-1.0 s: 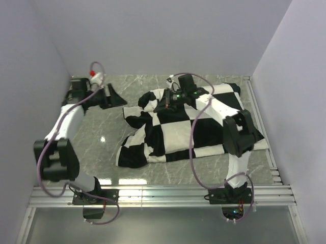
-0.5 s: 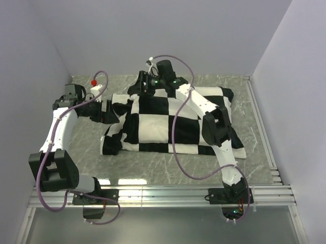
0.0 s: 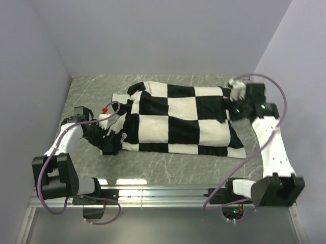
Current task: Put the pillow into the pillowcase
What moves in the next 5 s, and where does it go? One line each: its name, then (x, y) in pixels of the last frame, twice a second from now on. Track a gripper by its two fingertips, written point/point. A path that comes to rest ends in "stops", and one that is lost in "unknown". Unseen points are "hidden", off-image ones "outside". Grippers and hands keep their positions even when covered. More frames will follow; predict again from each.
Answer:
black and white checkered pillowcase with pillow: (175, 119) (175, 119) (175, 119) (175, 119) (175, 119) (175, 119) (173, 103) (176, 117) (166, 124) (162, 127) (162, 127)
robot's left gripper: (101, 142)/(112, 149) (99, 146)/(110, 154) (107, 142)/(107, 142) (98, 131)/(109, 137) (103, 146)/(112, 156) (110, 138)/(110, 138) (99, 111)/(99, 111) (73, 81)/(73, 81) (92, 79)/(92, 79) (81, 78)/(96, 78) (82, 95)/(99, 96)
robot's right gripper: (216, 119)/(231, 115) (228, 163)/(242, 158) (232, 156)/(232, 156) (228, 140)/(240, 136) (225, 159)/(237, 152) (229, 152)/(229, 152) (240, 112)/(240, 112) (270, 86)/(270, 86) (244, 76)/(244, 76) (242, 73)/(252, 73) (235, 98)/(251, 98)

